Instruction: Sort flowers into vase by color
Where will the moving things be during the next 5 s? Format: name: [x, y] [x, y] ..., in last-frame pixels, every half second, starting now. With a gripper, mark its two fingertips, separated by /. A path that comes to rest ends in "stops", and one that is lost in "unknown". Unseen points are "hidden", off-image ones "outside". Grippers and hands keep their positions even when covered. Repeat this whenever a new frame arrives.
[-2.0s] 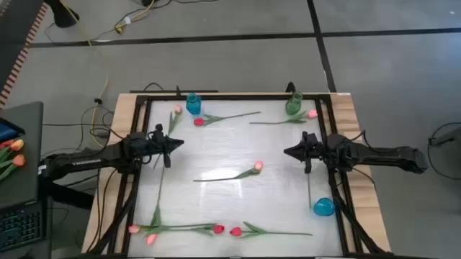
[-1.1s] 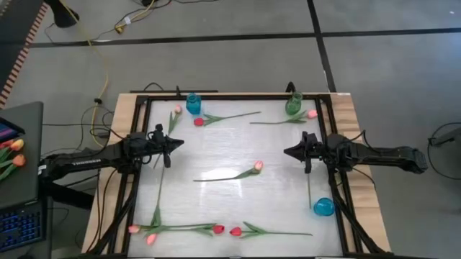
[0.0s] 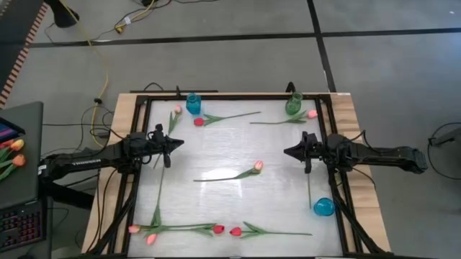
pink tulip: [308, 167] [308, 167] [308, 167] [308, 167] [308, 167] [308, 167] [308, 167] [308, 167] [306, 167] [305, 166] [294, 155]
robot's left gripper: [184, 143]/[184, 143] [184, 142]/[184, 142] [185, 142]/[185, 142] [183, 131]/[183, 131] [189, 115]/[189, 115] [190, 110]/[193, 120] [189, 112]/[192, 123] stops
robot's right gripper: [284, 152]/[284, 151] [284, 152]/[284, 151] [284, 151]/[284, 150] [287, 139]/[287, 138] [285, 138]/[286, 137] [285, 151]/[292, 147] [292, 156]/[305, 149] [300, 164]/[314, 160] [301, 166]/[314, 163] [304, 165]/[307, 164] [291, 158]/[291, 158]

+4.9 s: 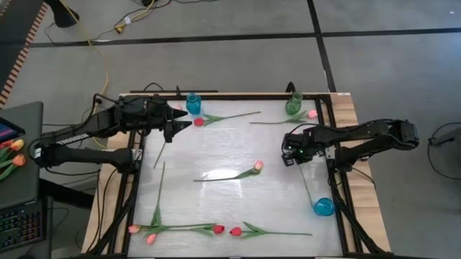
pink tulip: [299, 162] [274, 129] [279, 94] [289, 75] [299, 60] [301, 59] [298, 67] [296, 74] [293, 84] stops
robot's left gripper: [188, 114]/[192, 122] [187, 115]/[191, 123] [187, 115]/[191, 123] [185, 110]/[191, 118] [184, 108]/[190, 116] [184, 108]/[190, 116] [184, 108]/[190, 116] [184, 108]/[190, 116] [184, 109]/[190, 116] [185, 110]/[191, 117] [188, 136]/[190, 147]
robot's right gripper: [297, 162]/[298, 162] [273, 129]/[274, 129] [276, 95]/[277, 95] [296, 63]/[297, 63] [302, 57]/[303, 57] [299, 65]/[300, 65] [297, 72]/[298, 72] [297, 80]/[301, 78] [302, 90]/[311, 86] [296, 105]/[305, 100] [280, 133]/[287, 126]

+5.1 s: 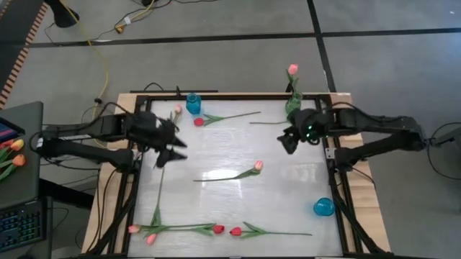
pink tulip: [157, 209] [157, 209] [157, 209] [157, 209] [157, 209] [162, 206] [177, 185] [185, 164] [183, 149] [179, 138] [192, 139]
peach tulip: [168, 227] [168, 227] [168, 227] [168, 227] [168, 227] [170, 225] [180, 207] [191, 190] [203, 180] [215, 176] [218, 175]
red tulip: [188, 229] [188, 229] [188, 229] [188, 229] [188, 229] [190, 228] [197, 218] [205, 209] [208, 203] [208, 199] [208, 199]
robot's left gripper: [187, 148]/[187, 159] [168, 182]/[173, 190] [152, 190]/[162, 198] [153, 197]/[163, 202] [154, 202]/[161, 205] [164, 206]/[164, 206] [181, 187]/[181, 187] [188, 164]/[188, 164] [181, 140]/[181, 140] [179, 136]/[179, 136] [197, 149]/[197, 149]
robot's right gripper: [278, 139]/[284, 132] [263, 153]/[268, 144] [261, 157]/[265, 147] [261, 159]/[265, 149] [261, 156]/[265, 146] [261, 154]/[265, 144] [261, 154]/[265, 144] [261, 154]/[265, 144] [261, 154]/[265, 145] [255, 152]/[259, 143] [237, 143]/[237, 129]

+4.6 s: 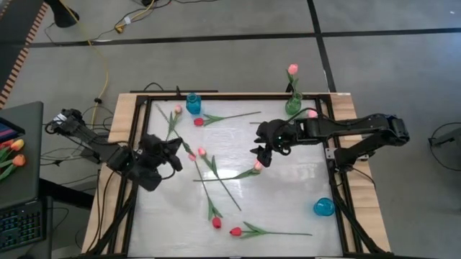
pink tulip: [178, 135] [195, 140] [212, 145] [226, 149] [228, 149] [229, 149] [230, 150] [230, 150] [243, 136] [294, 83] [312, 74]
robot's left gripper: [183, 139]/[183, 139] [200, 150]/[200, 150] [217, 146]/[217, 146] [230, 146]/[230, 146] [233, 145]/[233, 145] [233, 146]/[233, 146] [233, 146]/[233, 146] [233, 139]/[232, 137] [231, 128]/[230, 126] stops
robot's right gripper: [251, 151]/[255, 142] [236, 141]/[234, 128] [235, 134]/[232, 128] [234, 135]/[232, 130] [229, 139]/[226, 135] [228, 138]/[226, 135] [228, 137]/[227, 136] [228, 136]/[228, 135] [242, 124]/[242, 123] [289, 89]/[290, 89] [305, 77]/[305, 76]

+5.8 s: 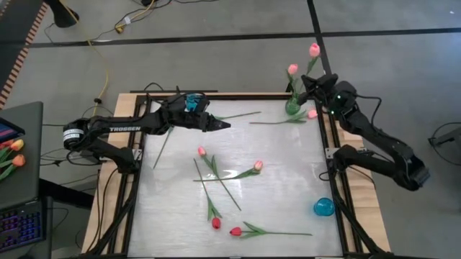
pink tulip: [306, 73] [305, 73] [305, 72] [303, 76] [300, 78] [297, 80] [294, 83] stops
robot's left gripper: [231, 126]/[231, 125] [231, 127]/[231, 126] [231, 127]/[231, 127] [231, 127]/[231, 127] [231, 127]/[231, 127] [231, 128]/[231, 127] [230, 129]/[231, 129] [230, 132]/[231, 132] [230, 139]/[231, 141] [244, 142]/[246, 150] [259, 129]/[261, 136]
robot's right gripper: [301, 76]/[302, 76] [301, 76]/[301, 75] [301, 76]/[303, 75] [299, 76]/[304, 74] [297, 78]/[306, 74] [293, 88]/[302, 82] [295, 90]/[304, 84] [287, 107]/[294, 99] [283, 129]/[288, 120] [281, 141]/[285, 132] [280, 147]/[284, 138]

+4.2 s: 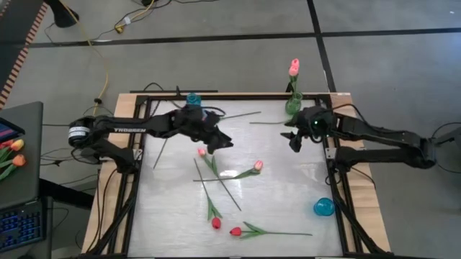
pink tulip: [288, 119] [288, 119] [288, 119] [288, 119] [288, 119] [288, 119] [288, 119] [288, 119] [288, 119] [287, 132] [280, 138]
robot's left gripper: [231, 140]/[233, 145] [254, 135]/[256, 143] [259, 125]/[262, 132] [260, 120]/[262, 124] [252, 123]/[254, 127] [220, 122]/[222, 126] [205, 120]/[208, 124] [205, 121]/[208, 124] [205, 123]/[208, 126] stops
robot's right gripper: [280, 134]/[285, 125] [281, 144]/[284, 135] [280, 148]/[284, 138] [280, 147]/[284, 137] [278, 147]/[281, 137] [263, 135]/[267, 126] [255, 127]/[260, 120] [254, 125]/[259, 118] [261, 128]/[265, 123] [263, 130]/[264, 128] [255, 129]/[255, 129]

